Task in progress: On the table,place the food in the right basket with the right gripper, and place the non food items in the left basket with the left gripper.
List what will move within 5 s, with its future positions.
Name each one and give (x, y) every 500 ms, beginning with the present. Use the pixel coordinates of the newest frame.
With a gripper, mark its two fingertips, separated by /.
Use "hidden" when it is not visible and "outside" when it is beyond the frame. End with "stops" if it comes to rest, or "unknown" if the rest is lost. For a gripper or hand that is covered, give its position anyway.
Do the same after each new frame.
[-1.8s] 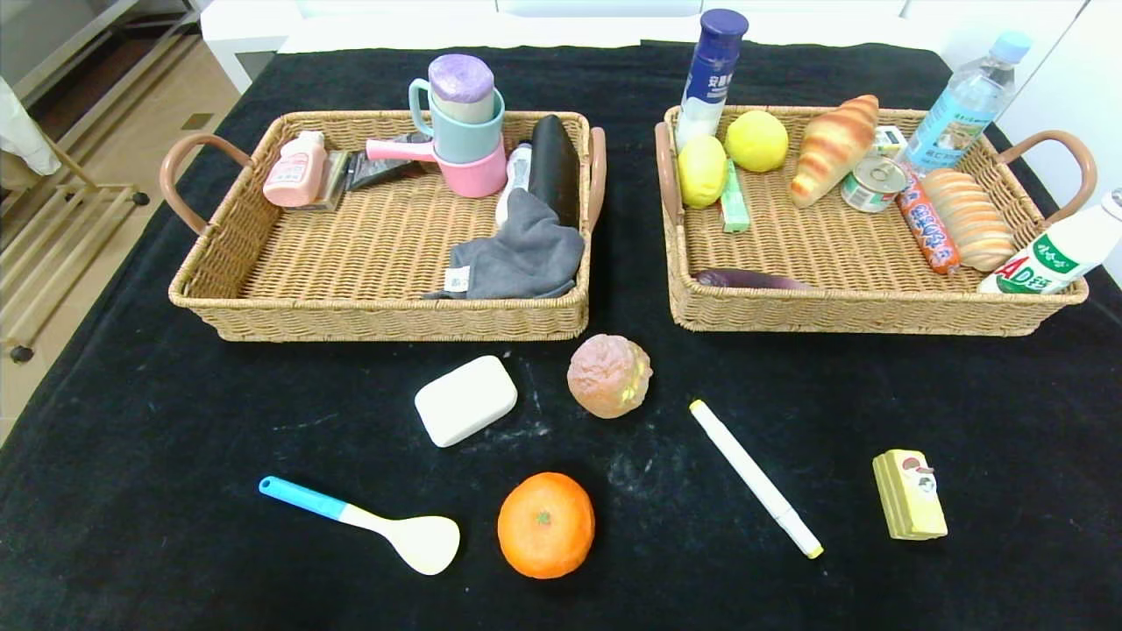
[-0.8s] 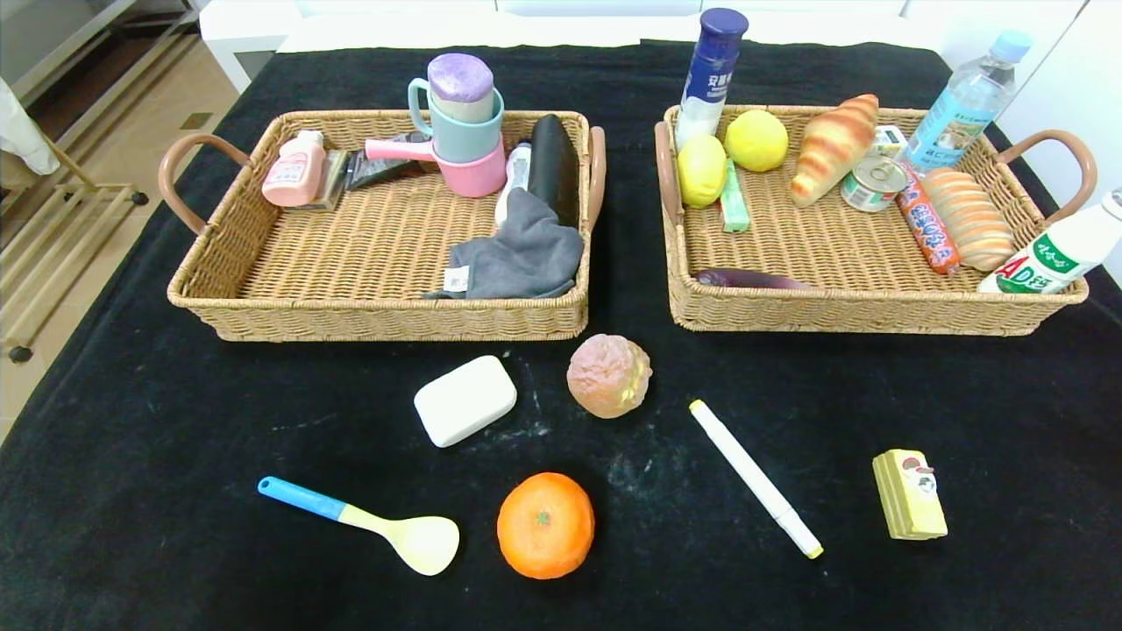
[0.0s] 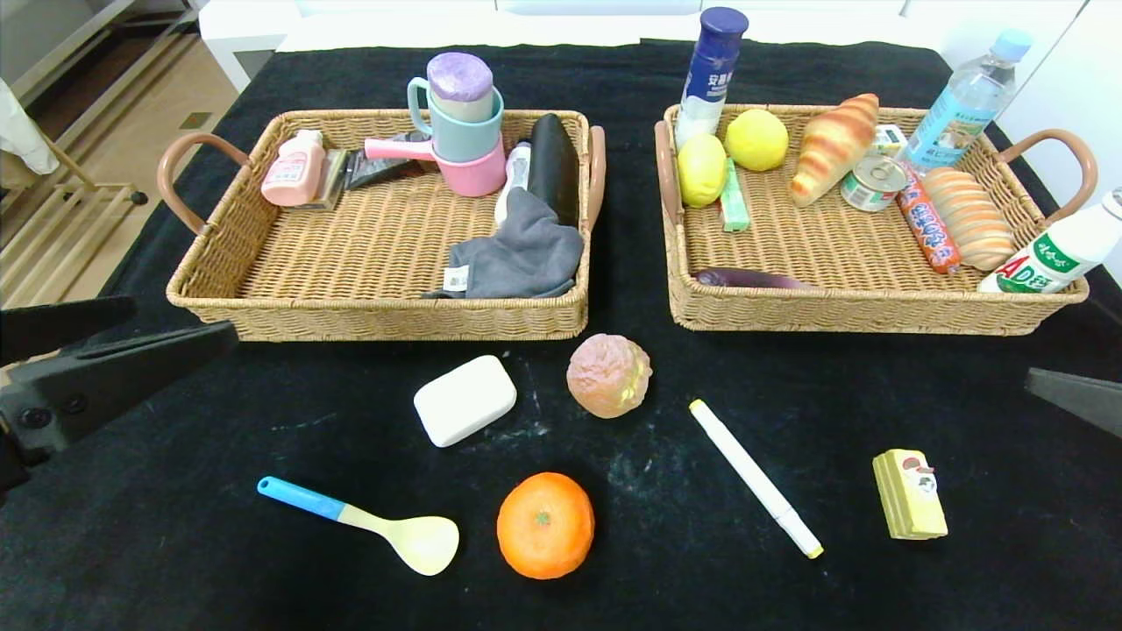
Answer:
left gripper: (235, 333)/(135, 307) (378, 335)/(286, 293) (414, 357)/(322, 301) stops
right gripper: (1026, 377)/(1120, 359) (967, 381)/(1069, 360) (936, 387)/(1042, 373) (916, 396)/(1022, 381) (903, 420)/(1005, 401) (882, 453)/(976, 436) (862, 478)/(952, 464) (846, 490)/(942, 478) (864, 490)/(934, 481) (878, 489)/(931, 482) (878, 489)/(931, 482)

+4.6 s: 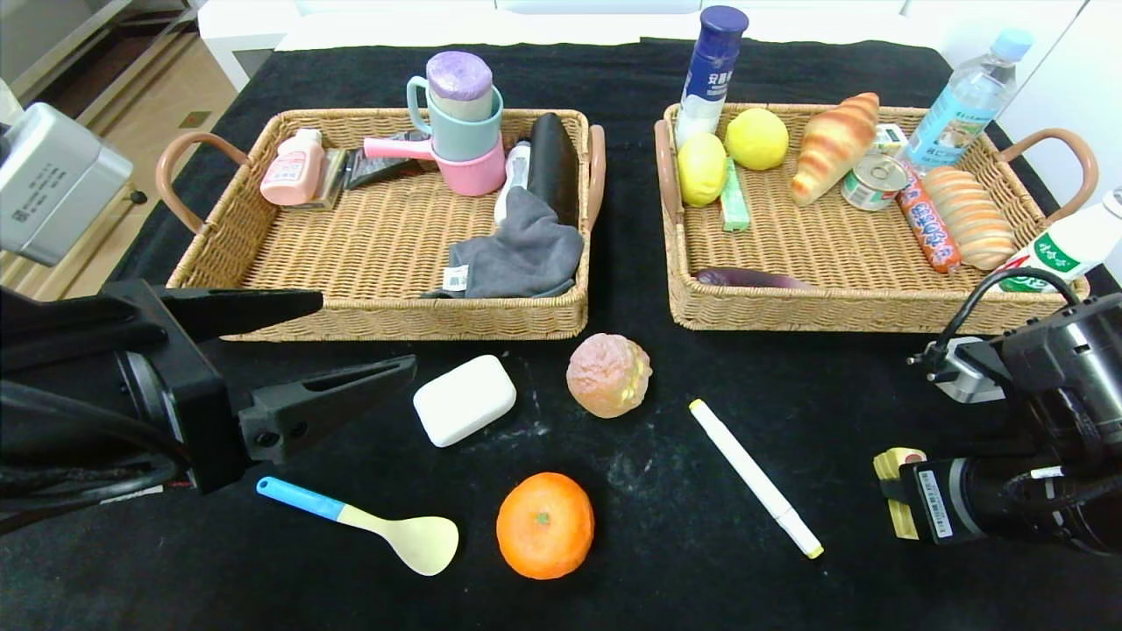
yellow layered cake slice: (910, 494) (912, 491) (936, 450) (973, 349) (968, 275) (935, 232) (889, 223) (864, 228) (832, 237) (804, 244) (796, 245)
right gripper: (878, 489)/(931, 482) (880, 486)/(933, 479) (905, 445)/(959, 438) (937, 346)/(994, 339) (931, 272)/(987, 266) (903, 229)/(957, 225) (861, 218)/(912, 215) (839, 226)/(888, 219) (828, 226)/(896, 217) (816, 227)/(905, 215) (810, 224)/(909, 210)

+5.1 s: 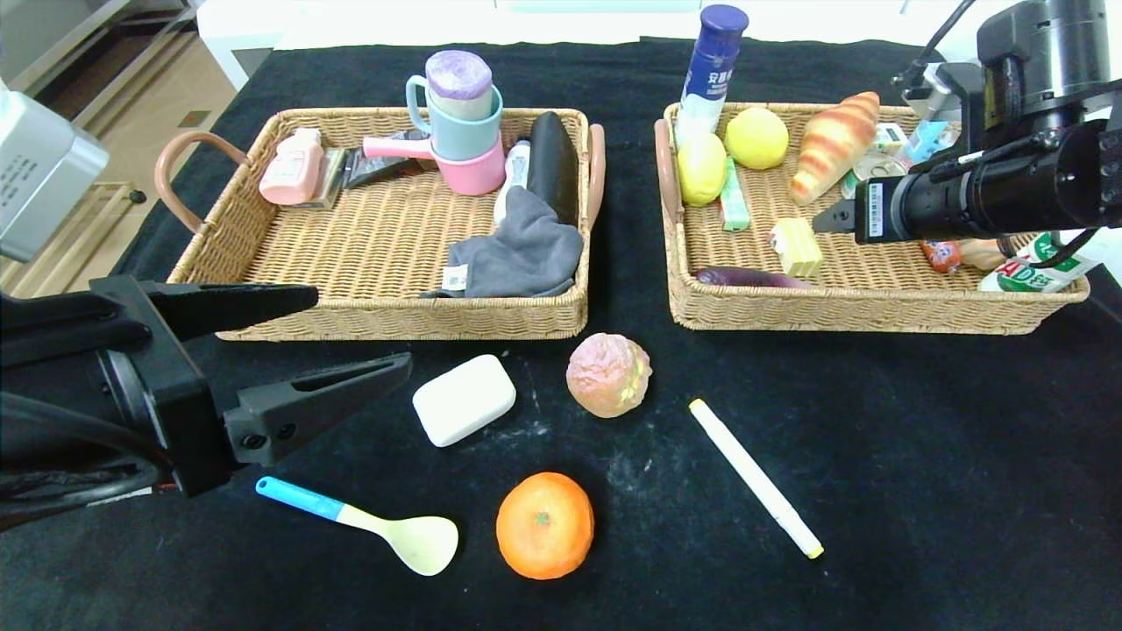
left gripper: (410, 361)/(317, 296) (405, 359)/(312, 291) (402, 362)/(307, 292) (399, 364)/(304, 294) (395, 361)/(301, 291) (392, 358)/(297, 288) (388, 356)/(293, 285) stops
right gripper: (810, 223)/(910, 209) (815, 200)/(916, 187) (790, 206)/(898, 193) (738, 234)/(848, 218) (671, 279)/(778, 259) (603, 323)/(707, 299) (570, 353)/(674, 326) (554, 374)/(659, 346) (545, 390)/(650, 359) (558, 388)/(642, 363) (568, 386)/(638, 365)

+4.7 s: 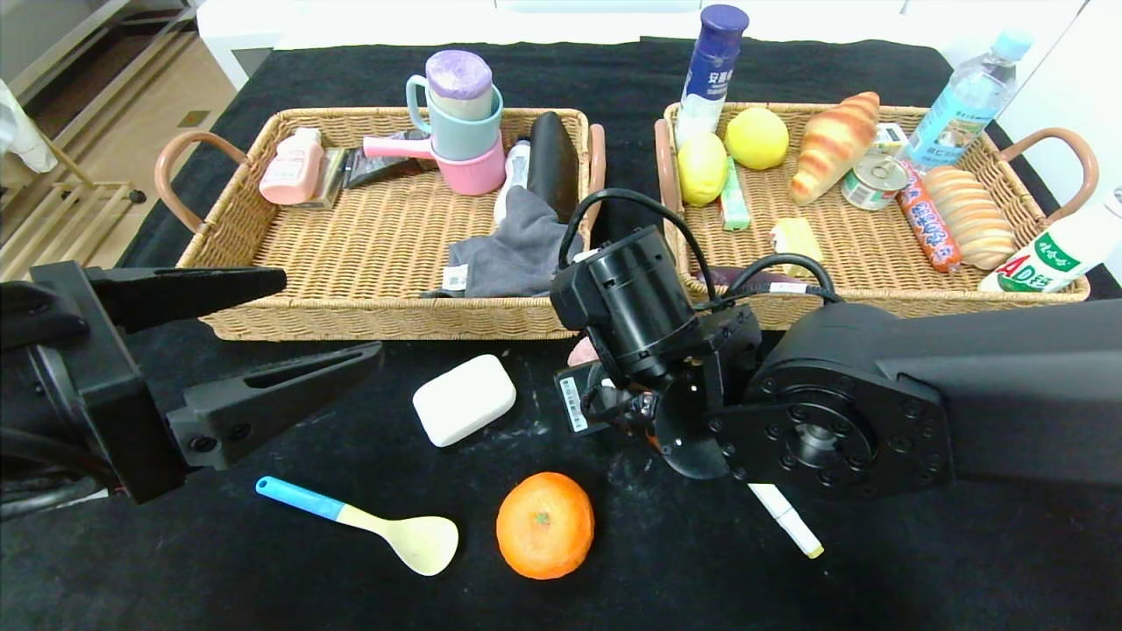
round cream puff: (608, 375) (608, 375) (610, 370) (626, 331) (642, 292) (678, 252) (756, 212) (821, 189) (870, 177) stops
right gripper: (568, 386)/(638, 365) (568, 386)/(638, 365) (570, 380)/(640, 359) (587, 340)/(658, 321) (603, 300)/(675, 282) (640, 256)/(712, 242) (718, 216)/(791, 204) (785, 194)/(857, 182) (836, 181)/(906, 170) stops

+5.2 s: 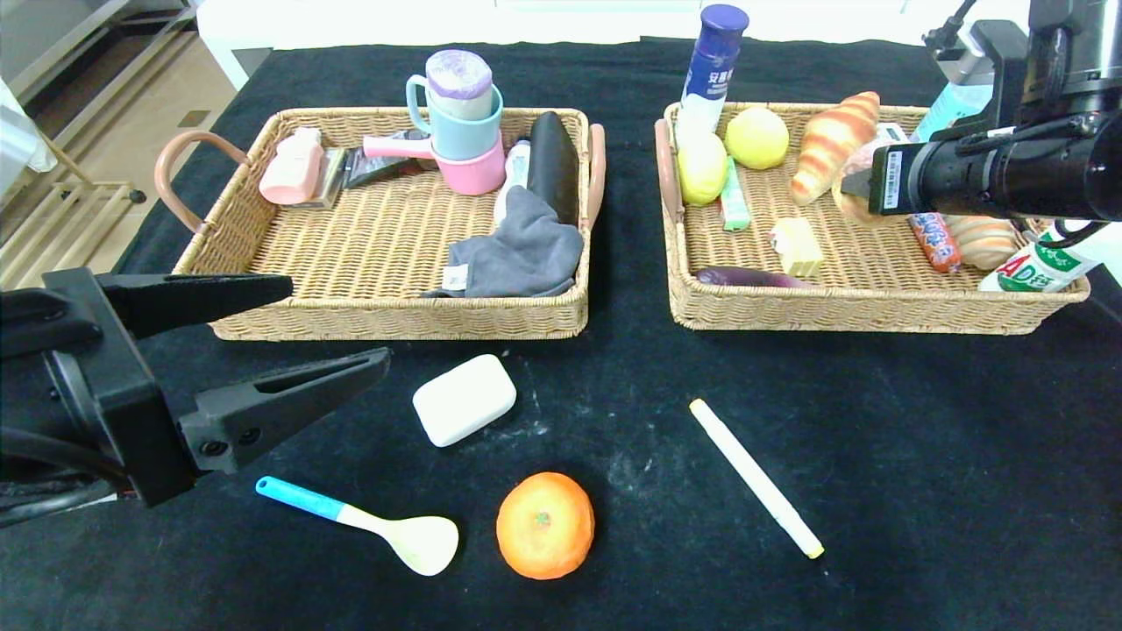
round cream puff: (873, 184) (874, 188) (896, 215) stops
left gripper: (389, 358)/(293, 287) (386, 356)/(289, 286) (384, 354)/(286, 284) (384, 355)/(286, 284) (384, 356)/(286, 284) (382, 354)/(284, 282) (380, 351)/(282, 279) (380, 351)/(282, 279) (379, 352)/(282, 279) (377, 352)/(281, 278) (371, 349)/(274, 274)
right gripper: (840, 184)/(910, 174) (825, 184)/(919, 172) (821, 184)/(922, 172) (819, 184)/(922, 172) (819, 181)/(924, 168) (814, 178)/(924, 161) (796, 221)/(894, 189) (731, 310)/(818, 253) (666, 400)/(741, 317) (605, 485)/(672, 382) (559, 552)/(634, 453)

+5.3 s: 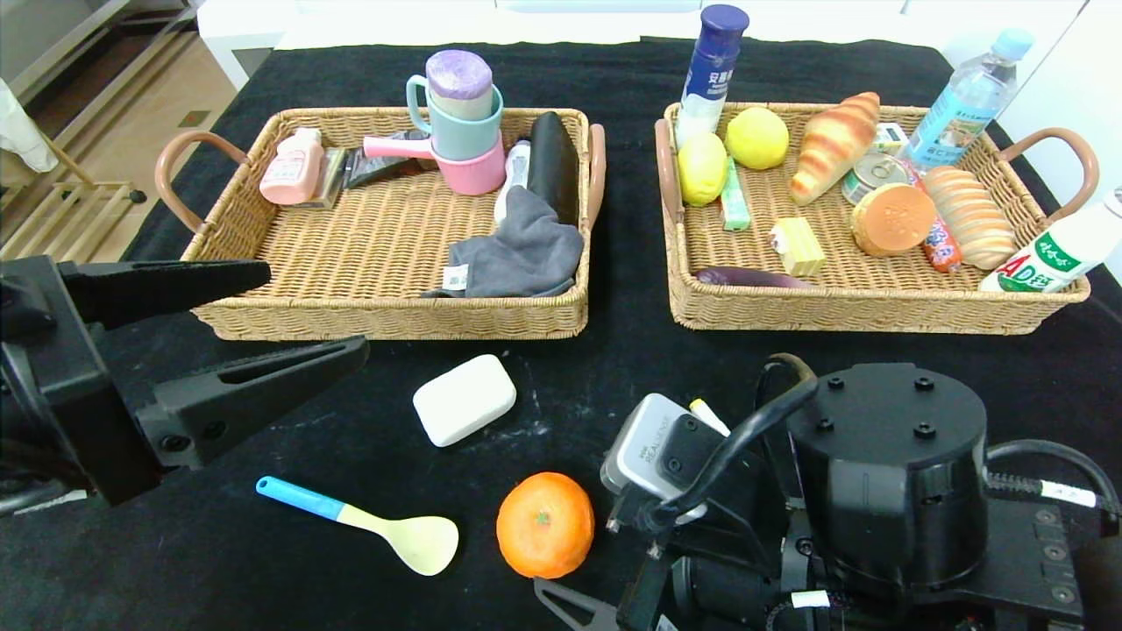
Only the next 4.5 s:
orange tangerine: (545, 524) (545, 524) (545, 525) (540, 529) (540, 529) (540, 529) (536, 532) (547, 511) (564, 482) (614, 400)
right gripper: (535, 587)/(614, 491) (501, 597)/(580, 493) (495, 606)/(575, 496) (489, 602)/(571, 494) (484, 592)/(568, 487) (482, 582)/(565, 487) (485, 575)/(561, 494) (497, 550)/(573, 475) (514, 519)/(591, 447) (558, 433)/(645, 368)

